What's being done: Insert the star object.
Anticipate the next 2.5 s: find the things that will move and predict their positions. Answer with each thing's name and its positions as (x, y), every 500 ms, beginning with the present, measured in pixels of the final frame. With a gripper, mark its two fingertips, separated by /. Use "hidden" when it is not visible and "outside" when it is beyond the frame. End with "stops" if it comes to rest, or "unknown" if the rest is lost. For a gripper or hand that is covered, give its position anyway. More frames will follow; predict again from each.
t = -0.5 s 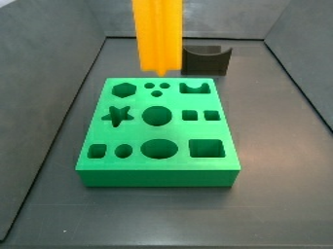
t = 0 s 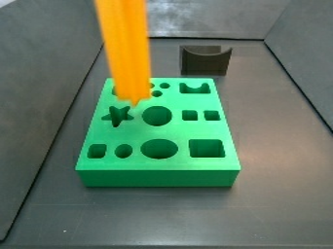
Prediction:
orange star peg: (126, 45) (111, 65) (111, 69) (110, 72) (111, 79) (113, 97)
robot gripper: outside (87, 15)/(119, 14) (88, 20)/(119, 19) (89, 24)/(119, 24) (91, 34)/(120, 35) (99, 58)/(124, 61)

